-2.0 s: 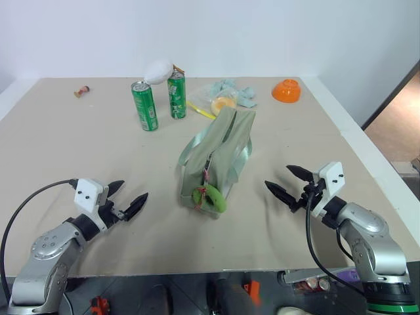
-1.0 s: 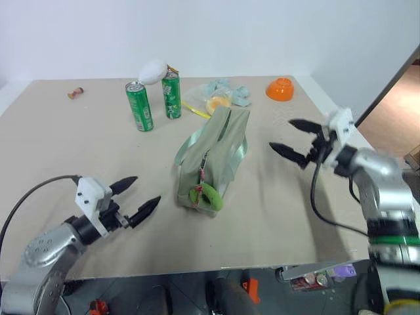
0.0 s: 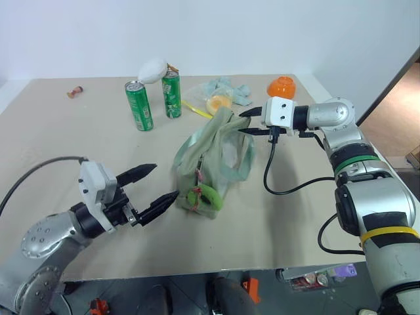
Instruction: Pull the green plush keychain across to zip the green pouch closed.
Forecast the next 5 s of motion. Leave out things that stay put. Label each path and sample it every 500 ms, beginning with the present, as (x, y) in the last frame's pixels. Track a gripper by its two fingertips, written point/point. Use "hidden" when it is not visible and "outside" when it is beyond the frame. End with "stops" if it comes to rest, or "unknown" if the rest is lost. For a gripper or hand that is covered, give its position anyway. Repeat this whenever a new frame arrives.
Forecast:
green zippered pouch: (212, 161) (214, 161) (211, 163) (203, 167) (203, 166) (203, 165) (206, 166) stops
green plush keychain: (205, 197) (198, 195) (175, 190) (150, 188) (150, 188) (149, 186) (147, 181) (146, 176) (143, 166) (142, 164) (149, 157)
left gripper: (157, 165)/(179, 191) (156, 154)/(178, 179) (155, 150)/(175, 175) (150, 146)/(168, 173) (148, 147)/(166, 174) (146, 148)/(165, 175) (141, 144)/(161, 169) (136, 140)/(157, 164) (127, 150)/(149, 167) (135, 154)/(148, 166) (145, 149)/(155, 162)
right gripper: (239, 115)/(238, 130) (247, 119)/(245, 126) (254, 129)/(251, 137) (253, 143)/(250, 154) (260, 139)/(254, 151) (266, 131)/(257, 144) (265, 142)/(257, 152) (265, 152)/(257, 159) (264, 157)/(256, 163) stops

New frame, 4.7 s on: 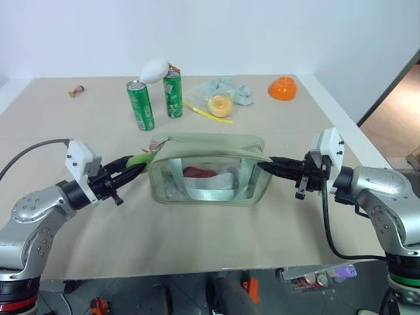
green zippered pouch: (208, 169) (208, 168) (209, 168) (209, 168) (209, 168) (209, 168) (211, 168) (215, 167) stops
green plush keychain: (140, 162) (155, 154) (171, 147) (182, 139) (182, 139) (183, 140) (184, 141) (185, 141) (189, 142) (190, 142) (212, 133)
left gripper: (136, 156)/(146, 163) (151, 144)/(162, 160) (167, 131)/(177, 157) (169, 113)/(179, 147) (160, 133)/(170, 157) (152, 153)/(161, 165) (156, 159)/(161, 163) (159, 159)/(163, 163) (161, 159)/(166, 163) (162, 159)/(167, 163) (164, 156)/(169, 160)
right gripper: (265, 157)/(257, 163) (265, 156)/(257, 162) (265, 155)/(257, 161) (264, 153)/(256, 159) (263, 152)/(255, 158) (263, 152)/(254, 159) (251, 140)/(240, 158) (218, 110)/(206, 143) (189, 114)/(174, 147) (179, 130)/(169, 150) (203, 127)/(196, 136)

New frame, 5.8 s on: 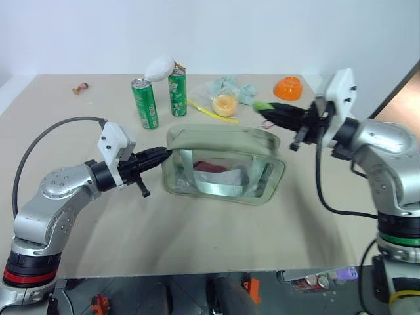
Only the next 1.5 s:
green plush keychain: (270, 111) (313, 141) (299, 165) hidden
left gripper: (168, 148)/(173, 152) (173, 151)/(177, 154) (171, 150)/(176, 154) (131, 135)/(156, 154)
right gripper: (266, 104)/(258, 110) (306, 136)/(301, 141) (289, 157)/(285, 164) (314, 163)/(290, 177)

